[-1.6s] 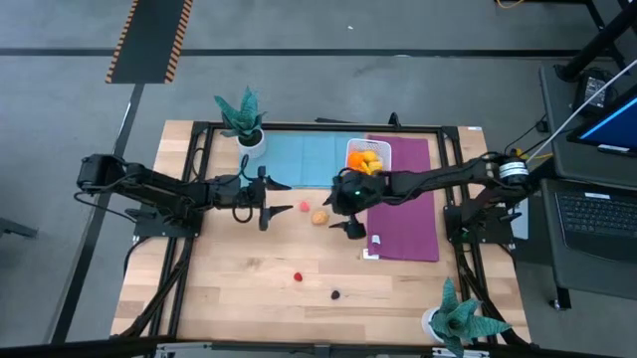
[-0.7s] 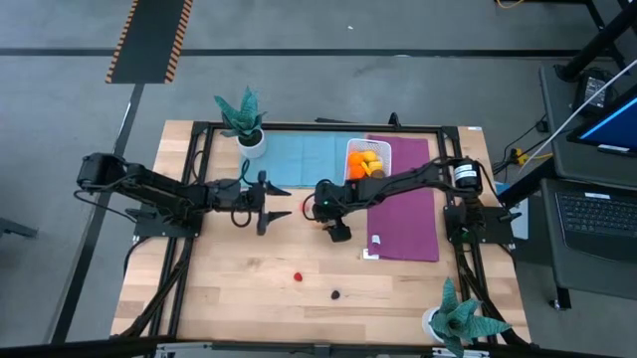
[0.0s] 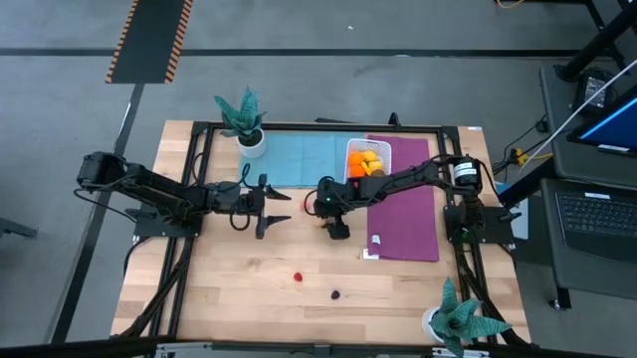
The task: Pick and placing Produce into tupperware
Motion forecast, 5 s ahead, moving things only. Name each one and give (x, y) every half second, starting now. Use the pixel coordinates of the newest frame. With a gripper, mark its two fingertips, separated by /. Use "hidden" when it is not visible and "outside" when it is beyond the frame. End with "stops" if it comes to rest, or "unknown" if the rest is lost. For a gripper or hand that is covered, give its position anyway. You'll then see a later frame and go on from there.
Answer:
tan potato: (320, 217) (324, 209) (328, 200) (332, 192) (351, 189) (367, 184) (371, 171) (375, 159) (375, 151) (366, 157) (366, 161)
robot's right gripper: (324, 226)/(320, 207) (322, 225)/(320, 211) (321, 220)/(320, 209) (332, 199)/(332, 187) (353, 191)/(353, 179) (361, 188)/(363, 177) (368, 167)/(375, 158) (368, 160)/(375, 152) (372, 158)/(379, 150) (364, 164)/(370, 156) (362, 169)/(372, 154)

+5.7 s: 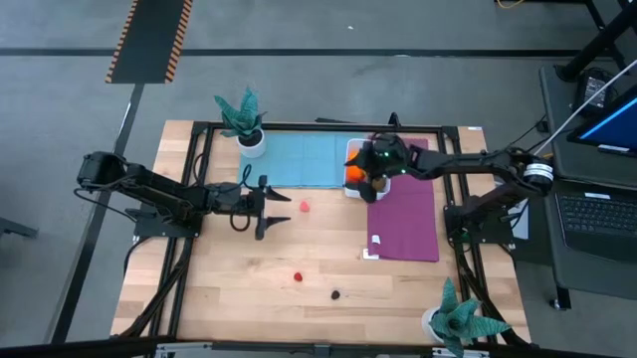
pink berry: (305, 207) (305, 207) (305, 207) (305, 207) (305, 207) (305, 207) (306, 203) (311, 195) (316, 195) stops
robot's left gripper: (292, 201)/(291, 218) (295, 197)/(296, 213) (301, 201)/(303, 216) (303, 202)/(305, 216) (304, 203)/(305, 213) (304, 205)/(305, 210) (306, 203)/(307, 207) (312, 191)/(313, 194) (318, 195)/(319, 198) stops
robot's right gripper: (343, 184)/(345, 165) (344, 203)/(342, 181) (345, 204)/(342, 182) (345, 204)/(342, 182) (345, 204)/(342, 182) (345, 204)/(342, 182) (344, 204)/(342, 182) (344, 204)/(342, 182) (339, 214)/(334, 191) (321, 211)/(318, 190) (316, 211)/(312, 190)

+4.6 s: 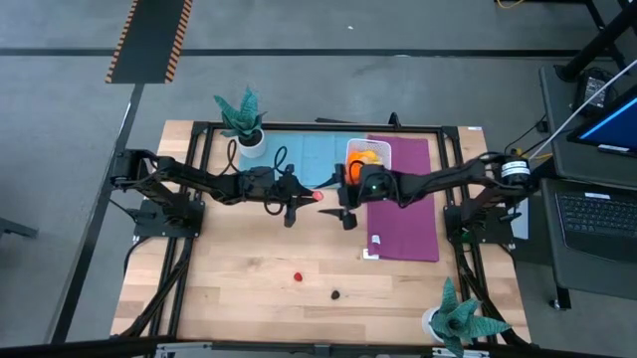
pink berry: (317, 196) (317, 198) (317, 199) (317, 200) (316, 202) (316, 203) (316, 203) (316, 201) (318, 197) (334, 186) (354, 174)
robot's left gripper: (318, 196)/(318, 199) (318, 197)/(318, 201) (318, 199)/(318, 202) (317, 199)/(317, 201) (317, 202)/(317, 205) (316, 202)/(316, 206) (316, 200)/(316, 207) (316, 197)/(315, 204) (314, 195)/(314, 210) stops
robot's right gripper: (319, 211)/(315, 190) (317, 212)/(313, 191) (318, 211)/(314, 193) (317, 210)/(314, 193) (317, 209)/(315, 198) (317, 208)/(316, 200) (317, 206)/(316, 200) (317, 203)/(316, 197) (319, 202)/(318, 196) (330, 189)/(330, 185) (353, 180)/(354, 177)

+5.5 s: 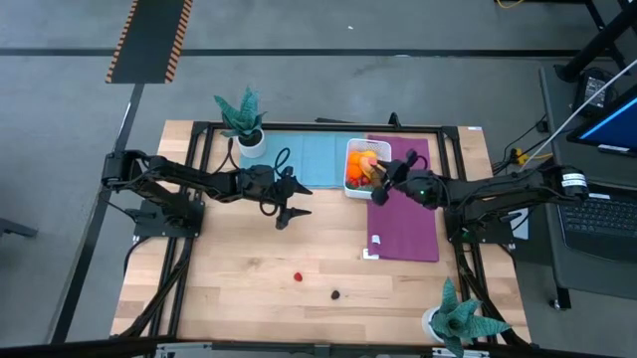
pink berry: (373, 161) (371, 167) (371, 172) (369, 176) (366, 178) (364, 181) stops
robot's left gripper: (313, 194)/(312, 212) (313, 194)/(312, 212) (313, 194)/(312, 212) (313, 194)/(312, 212) (313, 195)/(311, 212) (313, 195)/(311, 212) (310, 196)/(308, 214) (300, 217)/(294, 236) (291, 236)/(285, 255) (293, 250)/(286, 268) (301, 261)/(293, 278)
robot's right gripper: (372, 164)/(374, 161) (370, 170)/(372, 167) (371, 176)/(372, 173) (371, 179)/(372, 176) (365, 182)/(367, 178) (363, 184)/(368, 175) (358, 183)/(362, 170) (356, 197)/(358, 182) (351, 206)/(353, 191) (353, 212)/(354, 197) (354, 220)/(355, 205)

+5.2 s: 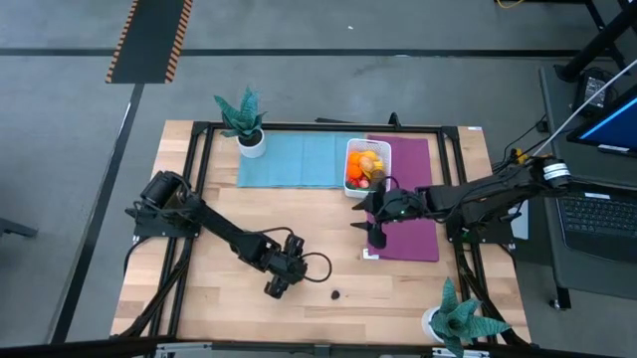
robot's left gripper: (302, 263)/(294, 280) (300, 262)/(296, 280) (300, 262)/(296, 280) (299, 266)/(294, 284) (297, 274)/(293, 288) (296, 275)/(293, 285) (296, 275)/(295, 280) (295, 265)/(294, 270) (305, 242)/(304, 247) (322, 220)/(321, 224) (326, 214)/(324, 219)
robot's right gripper: (351, 225)/(353, 210) (343, 228)/(344, 213) (343, 228)/(344, 213) (343, 228)/(344, 213) (343, 228)/(344, 213) (343, 228)/(344, 213) (343, 227)/(344, 213) (343, 227)/(344, 213) (343, 228)/(343, 212) (343, 235)/(340, 219) (333, 226)/(330, 211)

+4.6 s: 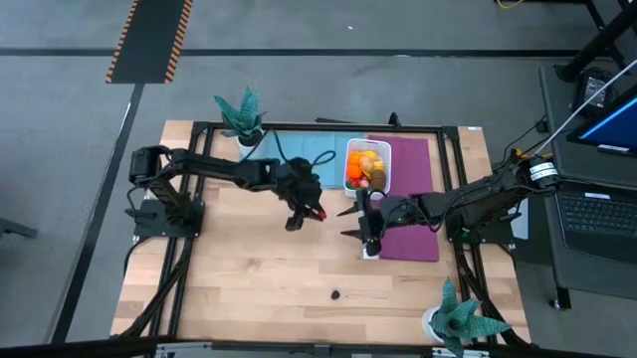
red raspberry: (321, 215) (322, 216) (322, 217) (323, 218) (323, 220) (323, 221) (324, 221) (324, 219) (324, 218) (339, 203) (354, 189)
robot's left gripper: (324, 216)/(322, 220) (326, 214)/(324, 219) (326, 215)/(324, 220) (325, 218)/(322, 223) (324, 219)/(322, 224) (324, 219)/(322, 225) (326, 216)/(323, 223) (327, 213)/(320, 227) (329, 196)/(322, 213) (310, 191)/(304, 210) (299, 183)/(296, 202)
robot's right gripper: (341, 233)/(338, 217) (328, 227)/(326, 212) (317, 221)/(315, 207) (321, 228)/(318, 215) (320, 227)/(318, 218) (320, 225)/(318, 219) (321, 226)/(320, 221) (321, 222)/(321, 217) (321, 221)/(321, 215) (331, 211)/(332, 205) (350, 201)/(351, 195)

